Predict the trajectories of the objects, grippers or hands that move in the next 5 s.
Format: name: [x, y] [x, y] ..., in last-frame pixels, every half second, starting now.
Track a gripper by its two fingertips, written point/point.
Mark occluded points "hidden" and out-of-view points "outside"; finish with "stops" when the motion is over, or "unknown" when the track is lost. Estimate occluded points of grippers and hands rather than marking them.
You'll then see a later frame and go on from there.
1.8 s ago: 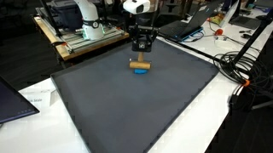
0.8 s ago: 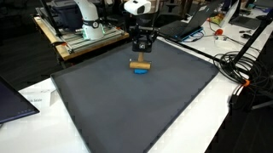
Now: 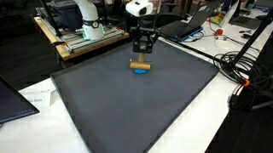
wooden hand roller: [141, 62] [141, 62] [141, 62] [141, 63] [141, 63] [141, 64] [141, 64] [141, 65] [141, 66] [140, 78] [140, 79]
gripper: [138, 49]/[146, 50] [138, 49]/[146, 50] [138, 50]/[146, 51] [138, 50]/[146, 51] [138, 50]/[146, 51] [138, 51]/[146, 52] [138, 51]/[146, 52] [138, 52]/[146, 53] [138, 53]/[146, 54] [136, 63]/[146, 63] [136, 66]/[146, 66]

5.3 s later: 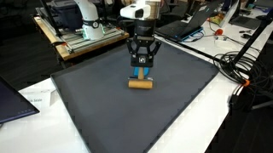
wooden hand roller: [141, 79] [146, 67] [148, 55] [150, 50] [151, 50] [153, 52] [155, 54] [157, 55] [158, 57] [160, 57] [160, 56]
gripper: [137, 63]/[147, 63] [141, 48]/[152, 48] [145, 36]/[154, 36] [147, 30]/[156, 29] [149, 33]/[156, 31] [154, 39]/[159, 37] [159, 38]/[162, 37] [164, 36]/[166, 37] [166, 40]/[167, 41] [167, 42]/[168, 43] [168, 40]/[170, 40]

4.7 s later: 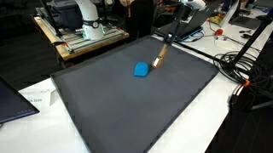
wooden hand roller: [160, 58] [161, 55] [161, 53] [155, 53] [150, 53] [145, 55] [141, 60] [139, 63] [138, 64] [135, 65] [133, 66]
gripper: [168, 42]/[169, 42] [167, 39]/[170, 38] [164, 35]/[170, 33] [154, 36]/[161, 32] [143, 39]/[151, 34] [133, 44]/[142, 38] [128, 50]/[136, 43] [124, 54]/[133, 48] [124, 55]/[132, 49] [122, 57]/[130, 52] [116, 59]/[124, 54]

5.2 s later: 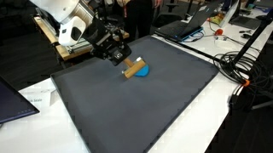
wooden hand roller: [133, 66] [132, 65] [132, 60] [132, 57] [134, 58] [135, 57] [136, 52] [140, 43] [142, 40] [144, 41] [142, 50]
gripper: [115, 60]/[123, 54] [115, 58]/[122, 51] [113, 51]/[120, 45] [117, 45]/[125, 39] [122, 44]/[129, 40] [126, 41]/[134, 38] [129, 34]/[136, 33] [138, 22]/[143, 20] [140, 22]/[144, 20] [143, 23]/[146, 21] [142, 32]/[144, 30]

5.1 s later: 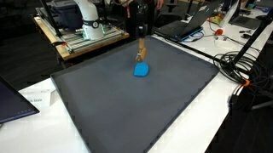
wooden hand roller: [141, 51] [142, 58] [142, 61] [143, 62] [143, 63] [142, 64] stops
gripper: [141, 34]/[143, 31] [142, 41]/[143, 37] [142, 45]/[143, 42] [144, 47]/[144, 43] [142, 48]/[143, 44] [142, 48]/[143, 44] [142, 49]/[143, 45] stops

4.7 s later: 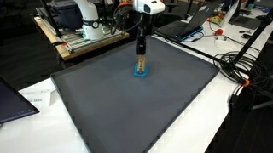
wooden hand roller: [141, 65] [140, 65] [139, 65] [137, 65] [129, 65] [127, 65] [130, 62] [132, 59] [137, 56] [143, 52] [146, 52]
gripper: [141, 50]/[142, 46] [140, 50]/[141, 46] [140, 50]/[140, 46] [138, 50]/[139, 46] [132, 52]/[133, 47] [130, 52]/[131, 47] [129, 51]/[130, 46] [132, 44]/[134, 40] [137, 37]/[139, 34] [143, 33]/[147, 31] [146, 30]/[151, 29]

